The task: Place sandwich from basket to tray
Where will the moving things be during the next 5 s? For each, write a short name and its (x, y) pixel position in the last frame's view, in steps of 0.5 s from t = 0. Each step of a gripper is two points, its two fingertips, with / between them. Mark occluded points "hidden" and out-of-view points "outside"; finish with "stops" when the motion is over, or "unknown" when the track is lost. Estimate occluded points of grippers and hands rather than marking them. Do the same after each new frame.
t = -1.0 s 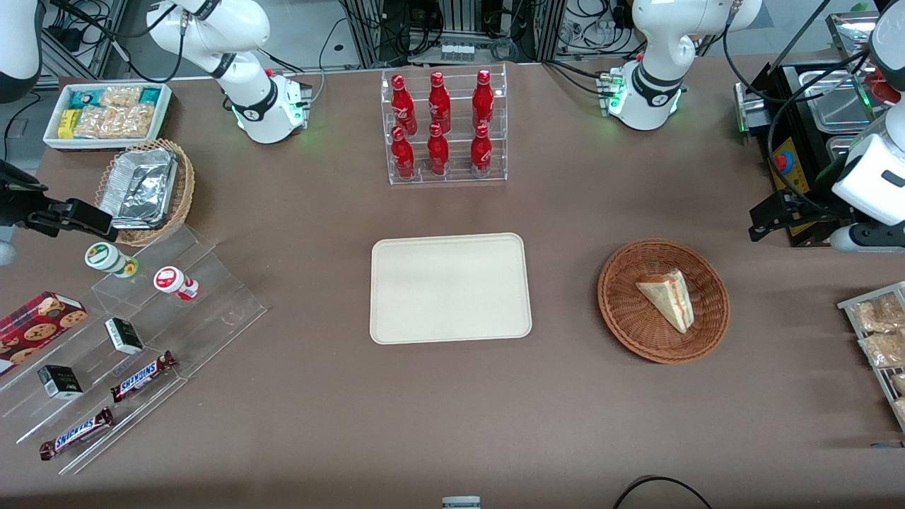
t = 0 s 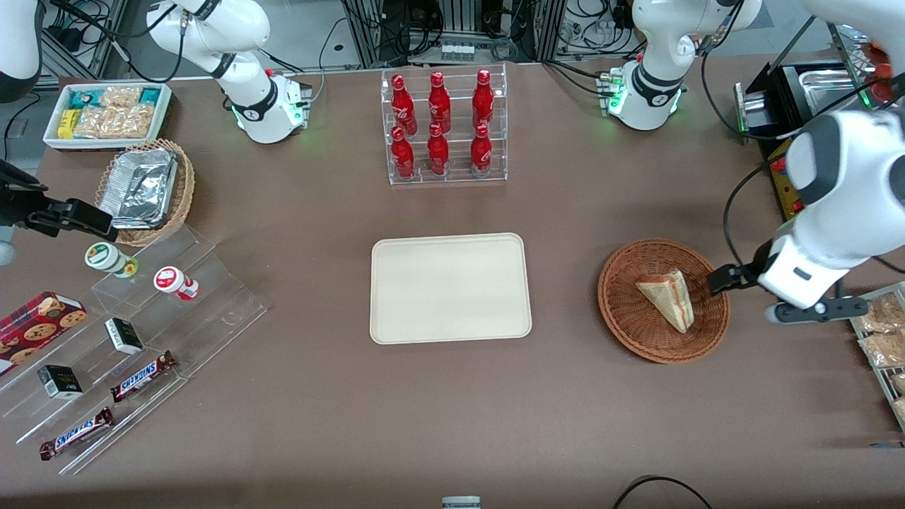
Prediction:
triangular sandwich: (667, 298) (667, 298) (667, 298) (667, 298) (671, 297) (674, 295) (635, 295) (550, 296) (490, 291) (464, 289) (457, 289)
gripper: (714, 291)/(763, 286) (691, 304)/(731, 290) (670, 300)/(705, 284) (660, 294)/(694, 279) (661, 293)/(677, 287) (677, 289)/(685, 286) (640, 280)/(647, 278) (549, 273)/(555, 273) (489, 270)/(496, 270) (461, 269)/(467, 269) (453, 277)/(459, 277)

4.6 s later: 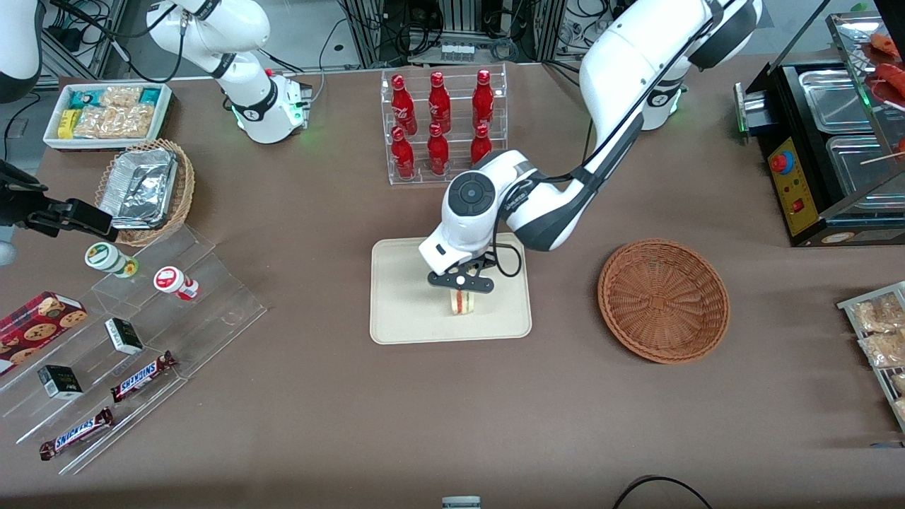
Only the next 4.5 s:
gripper: (460, 270)/(466, 270) (452, 277)/(458, 278) (450, 277)/(458, 278) (434, 277)/(469, 280) (457, 273)/(501, 272) (543, 273)/(593, 263) (637, 258)/(693, 252) (697, 227)/(757, 225) (741, 205)/(800, 203) (750, 196)/(810, 195)

